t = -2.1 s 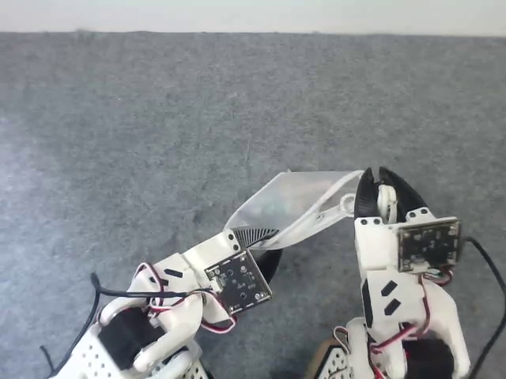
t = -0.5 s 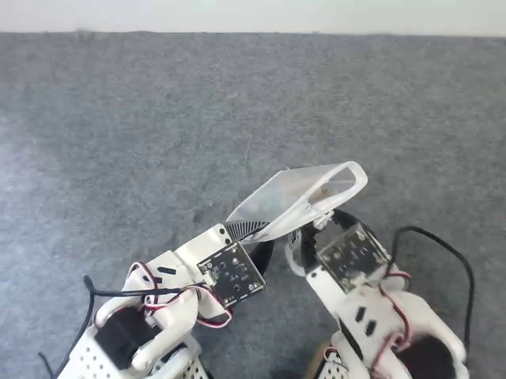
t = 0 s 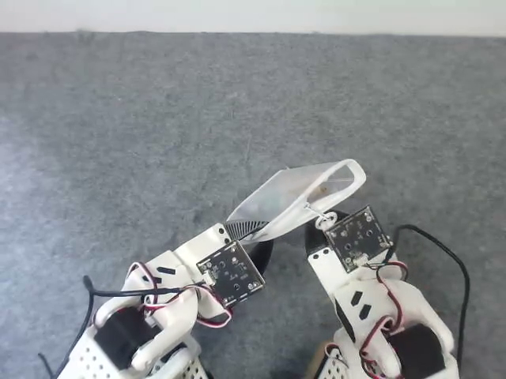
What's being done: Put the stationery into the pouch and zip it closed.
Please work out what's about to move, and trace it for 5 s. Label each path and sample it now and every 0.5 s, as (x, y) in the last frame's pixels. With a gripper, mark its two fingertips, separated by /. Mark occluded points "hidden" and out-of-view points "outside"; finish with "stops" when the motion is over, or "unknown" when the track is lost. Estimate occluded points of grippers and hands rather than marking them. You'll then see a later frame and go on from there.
translucent mesh zipper pouch: (290, 201) (292, 202) (294, 203) (292, 200) (292, 202) (292, 202) (292, 201) (292, 202) (293, 199) (295, 196) (262, 177)
green and white glue stick: (267, 203) (268, 203) (269, 204) (269, 202) (270, 203) (270, 203) (270, 203) (270, 203) (270, 201) (269, 199) (247, 190)
peach highlighter pen: (287, 193) (288, 194) (288, 194) (288, 192) (288, 193) (288, 193) (288, 193) (288, 192) (289, 191) (289, 189) (261, 175)
left gripper: (270, 221)/(275, 231) (270, 216)/(285, 234) (276, 209)/(297, 231) (281, 212)/(290, 222) (282, 216)/(290, 226) (282, 216)/(290, 227) (282, 216)/(290, 227) (281, 216)/(289, 226) (278, 212)/(285, 221) (274, 208)/(280, 216) (238, 189)/(246, 197)
right gripper: (311, 216)/(323, 210) (312, 216)/(321, 213) (314, 218)/(322, 214) (320, 217)/(330, 212) (335, 212)/(347, 207) (346, 202)/(358, 198) (362, 185)/(374, 182) (377, 181)/(392, 178) (387, 176)/(400, 174) (397, 172)/(409, 171) (386, 177)/(405, 175)

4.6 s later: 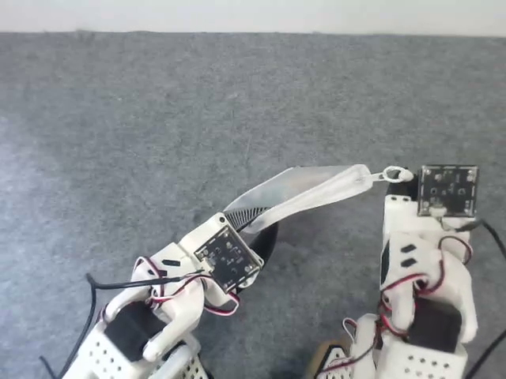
translucent mesh zipper pouch: (295, 195) (254, 172) (213, 149) (209, 151) (215, 158) (221, 166) (247, 221) stops
green and white glue stick: (269, 198) (241, 188) (214, 177) (201, 181) (190, 189) (180, 197) (209, 226) stops
peach highlighter pen: (289, 189) (255, 172) (220, 155) (209, 156) (204, 161) (198, 166) (229, 207) stops
left gripper: (273, 207)/(279, 216) (229, 185)/(238, 192) (185, 163)/(196, 168) (180, 158)/(204, 165) (184, 156)/(223, 166) (188, 155)/(243, 168) (166, 159)/(205, 167) (145, 166)/(151, 166) (145, 182)/(150, 182) (153, 189)/(158, 190) (157, 198)/(161, 199)
right gripper: (398, 171)/(411, 171) (383, 178)/(404, 177) (368, 185)/(397, 183) (365, 186)/(395, 184) (365, 185)/(395, 183) (365, 185)/(395, 183) (363, 192)/(390, 189) (362, 197)/(381, 195) (358, 216)/(366, 215) (353, 245)/(360, 244) (350, 266)/(357, 264)

